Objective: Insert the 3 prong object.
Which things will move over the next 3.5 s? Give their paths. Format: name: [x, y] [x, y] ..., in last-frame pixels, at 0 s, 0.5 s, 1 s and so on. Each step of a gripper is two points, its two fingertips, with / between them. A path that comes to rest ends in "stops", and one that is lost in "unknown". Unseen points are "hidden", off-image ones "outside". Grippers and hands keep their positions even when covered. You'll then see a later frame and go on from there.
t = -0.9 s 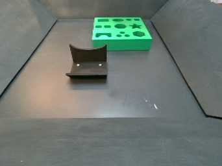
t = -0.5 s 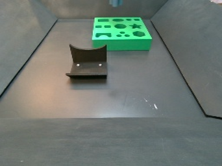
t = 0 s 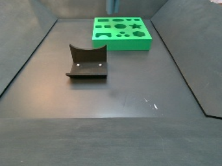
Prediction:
blue three-prong peg: [113, 6] [112, 9] [122, 14] [124, 17] [124, 17] [123, 17] [124, 19] [125, 21]
robot gripper: outside outside [116, 2]/[132, 2] [116, 4]/[132, 5] [116, 5]/[132, 5] [116, 5]/[132, 6] [117, 8]/[133, 9] [118, 12]/[134, 13]

